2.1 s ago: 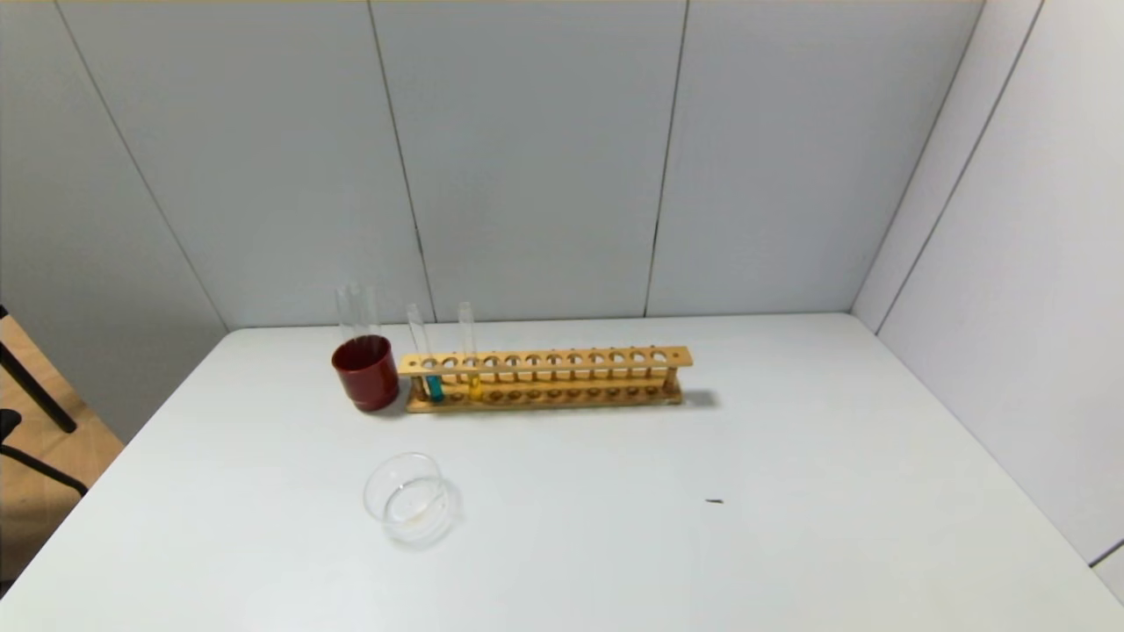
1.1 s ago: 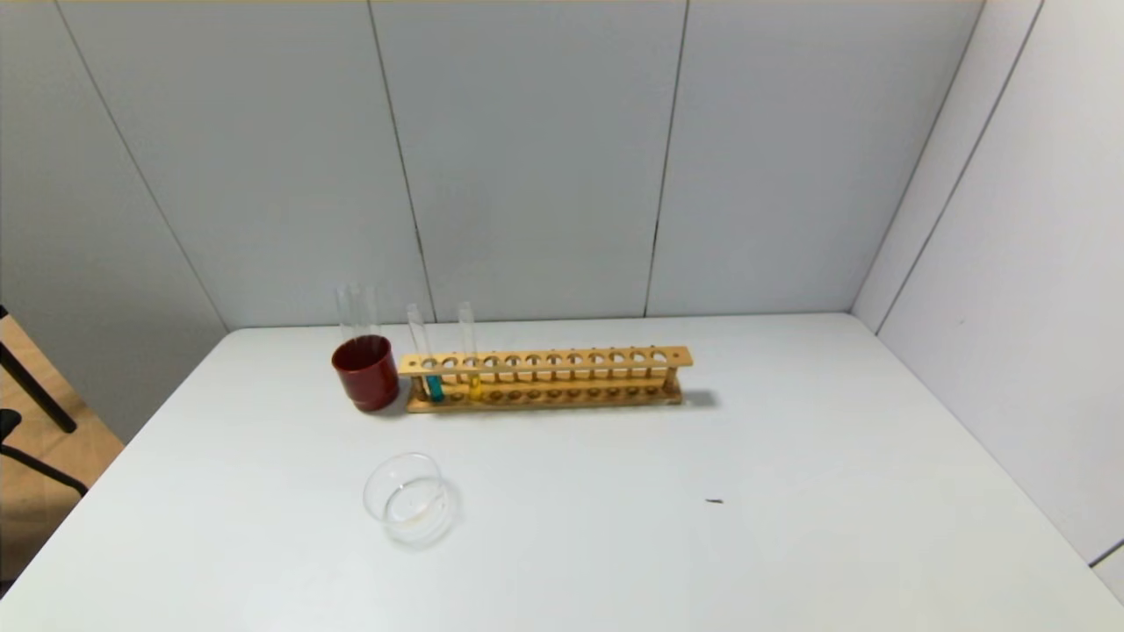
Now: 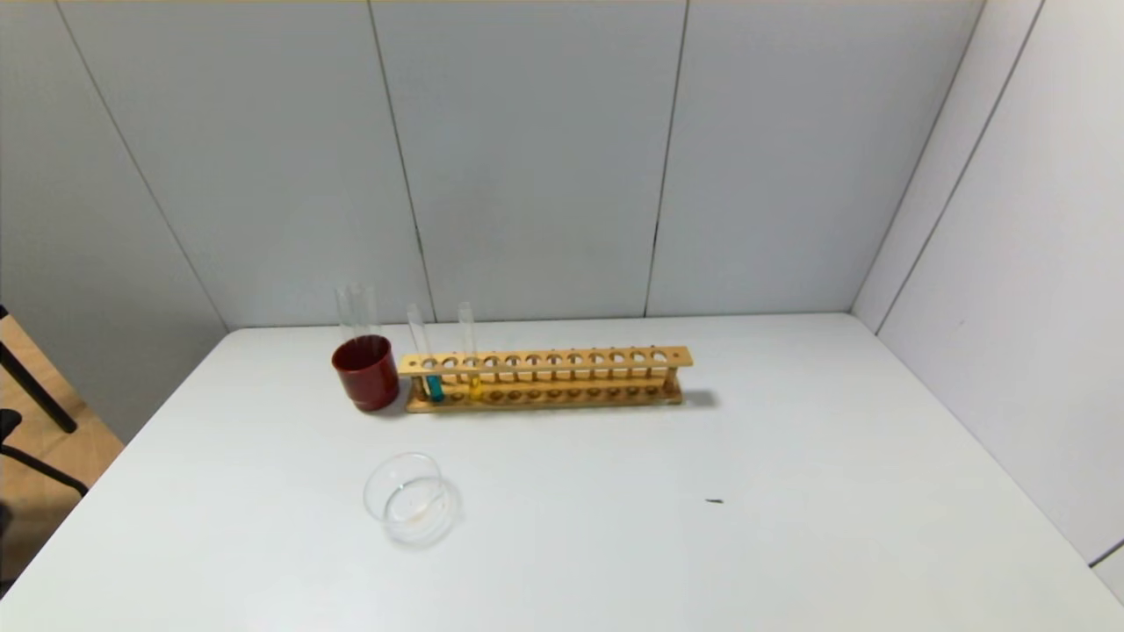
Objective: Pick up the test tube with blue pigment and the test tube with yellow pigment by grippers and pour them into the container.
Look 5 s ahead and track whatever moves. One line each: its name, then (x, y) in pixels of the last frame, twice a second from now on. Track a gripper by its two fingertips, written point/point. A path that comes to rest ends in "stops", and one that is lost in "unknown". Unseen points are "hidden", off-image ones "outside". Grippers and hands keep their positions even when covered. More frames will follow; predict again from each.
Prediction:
test tube with blue pigment: (425, 353) (425, 353) (425, 353) (425, 353) (425, 353) (425, 353) (425, 353) (423, 353) (420, 340) (398, 282) (349, 243)
robot's left gripper: outside (160, 250)/(257, 251) (312, 271)/(386, 273) (354, 306)/(422, 310) (371, 314)/(436, 320) (385, 323)/(447, 328) (397, 329)/(449, 334) (423, 338)/(433, 339) (427, 341)/(437, 342) (403, 261)/(414, 262) (359, 209)/(372, 209)

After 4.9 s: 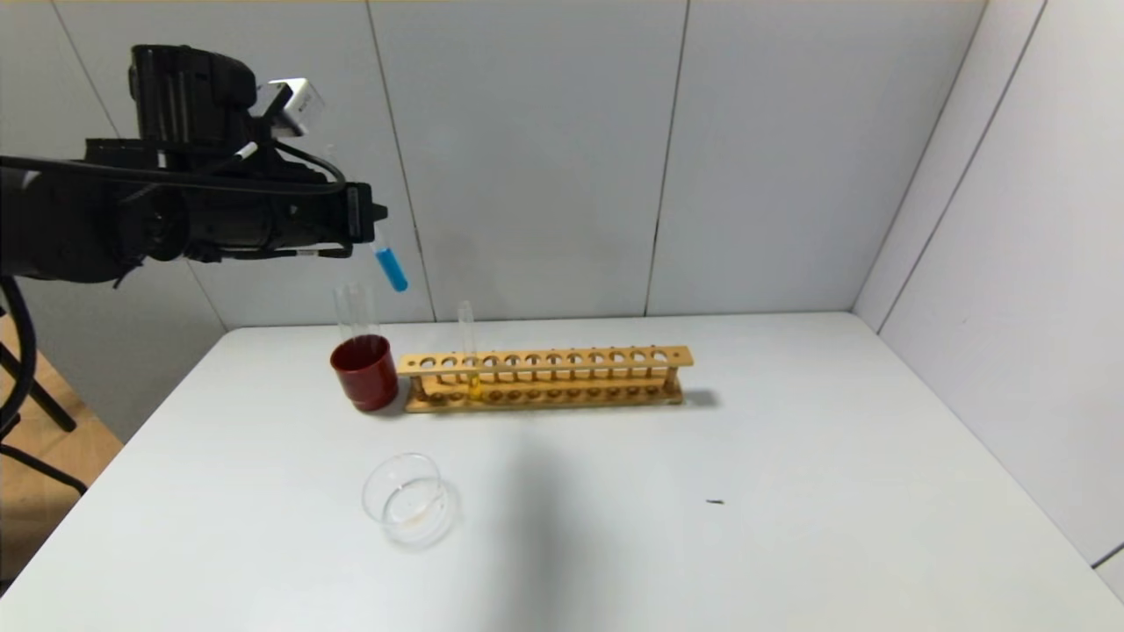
test tube with blue pigment: (365, 218) (306, 313) (237, 379) (249, 353) (311, 327) (322, 371) (331, 379) (340, 385) (349, 392) (355, 394) (358, 391)
robot's left gripper: (371, 203)/(383, 203) (318, 282)/(332, 286) (251, 360)/(263, 368) (257, 350)/(266, 362) (333, 311)/(338, 324) (347, 359)/(350, 373) (346, 377)/(347, 391) (355, 370)/(355, 382) (361, 383)/(359, 396) (368, 386)/(366, 398) (371, 383)/(368, 393)

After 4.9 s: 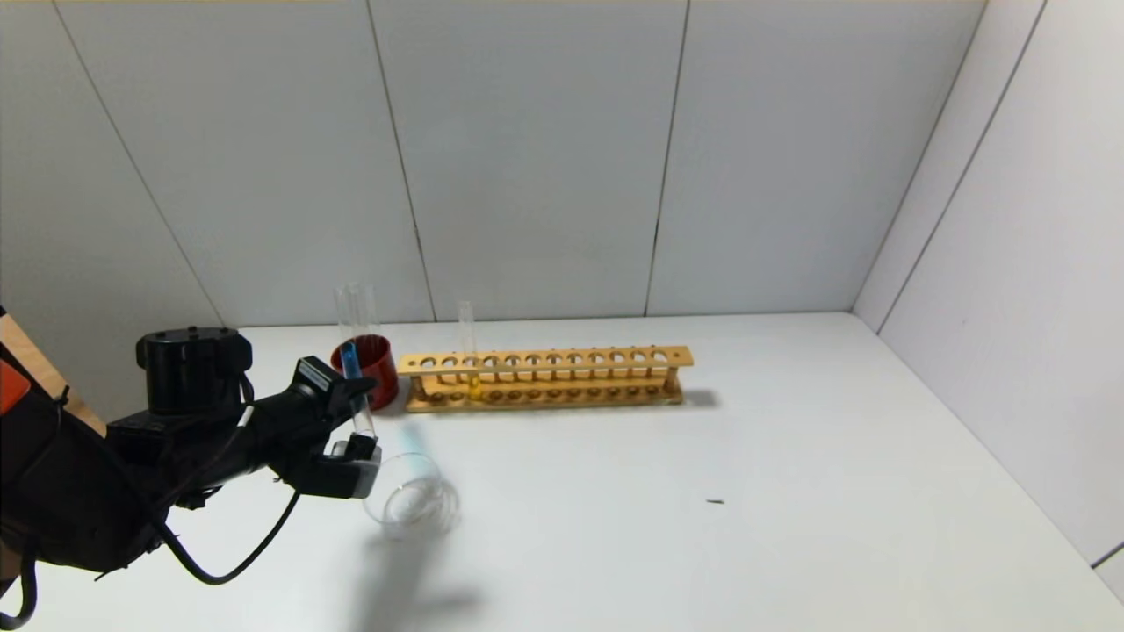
test tube with blue pigment: (358, 391) (356, 385) (354, 381) (353, 382) (353, 383) (351, 379) (352, 379) (354, 378) (352, 368) (347, 354) (336, 346)
robot's left gripper: (371, 384)/(368, 395) (369, 379)/(365, 390) (366, 369)/(362, 379) (365, 370)/(361, 380) (365, 370)/(361, 381) (365, 370)/(361, 380) (363, 366)/(359, 376) (368, 365)/(364, 375) (367, 354)/(363, 364) (363, 343)/(359, 352) (347, 336)/(342, 345)

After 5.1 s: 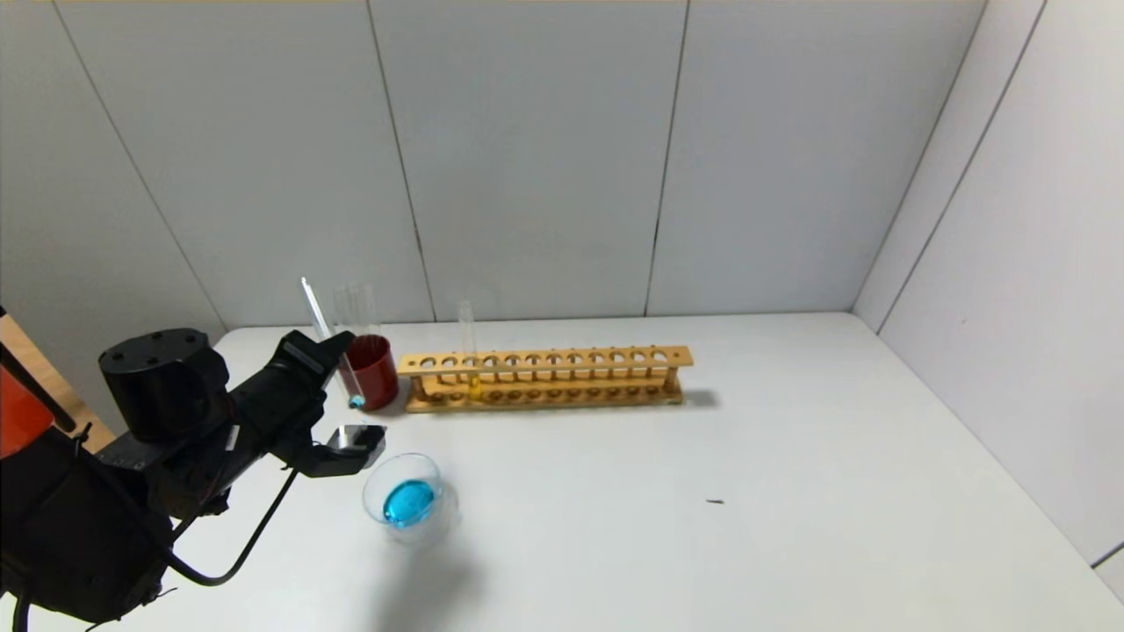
test tube with blue pigment: (332, 344) (329, 344) (297, 325) (294, 278) (287, 260) (286, 279) (303, 292) (315, 305) (326, 318) (333, 326) (342, 341)
robot's left gripper: (345, 336)/(341, 345) (342, 336)/(337, 345) (324, 318)/(324, 329) (275, 265)/(286, 277) (289, 248)/(305, 254) (283, 265)/(297, 265) (297, 277)/(310, 275) (316, 289)/(328, 288) (321, 298)/(333, 297) (324, 309)/(338, 307) (303, 308)/(359, 300)

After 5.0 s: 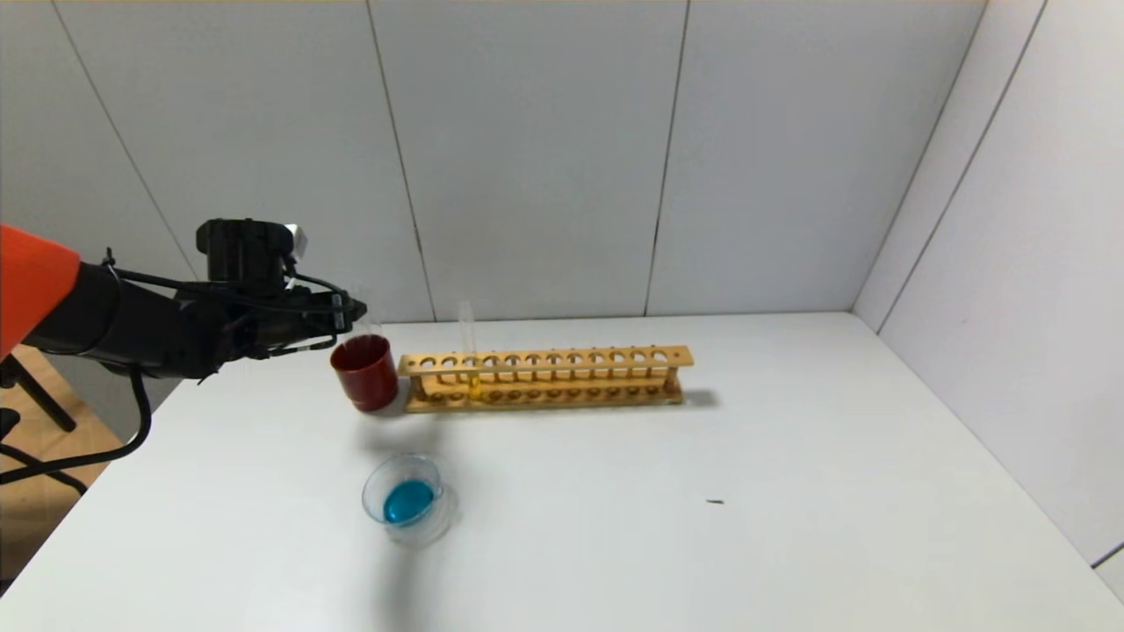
test tube with yellow pigment: (471, 351) (471, 351) (471, 351) (471, 351) (471, 351) (471, 351) (471, 351) (470, 349) (469, 347) (466, 337) (458, 308)
robot's left gripper: (303, 308)/(359, 300) (298, 295)/(374, 287) (330, 323)/(412, 324) (382, 339)/(463, 347) (423, 327)/(497, 338) (435, 331)/(503, 341) (445, 331)/(501, 339) (469, 336)/(480, 337) (469, 336)/(479, 337) (464, 315)/(474, 317) (455, 284)/(466, 285)

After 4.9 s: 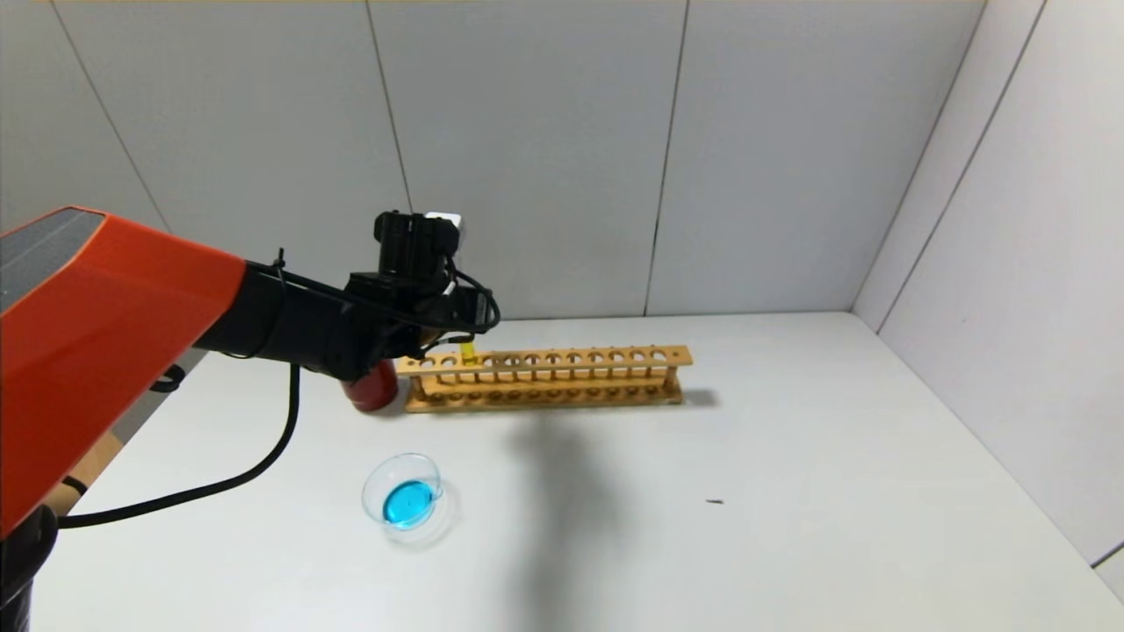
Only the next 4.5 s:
test tube with yellow pigment: (462, 312) (434, 281) (386, 276) (353, 301) (320, 327) (311, 339) (318, 342) (322, 349) (322, 360) (323, 371)
robot's left gripper: (458, 289)/(468, 290) (432, 257)/(443, 258) (383, 253)/(396, 255) (318, 286)/(330, 293) (305, 321)/(314, 332) (313, 340)/(320, 353) (341, 325)/(346, 338) (339, 342)/(343, 356) (341, 347)/(343, 361) (335, 362)/(336, 376)

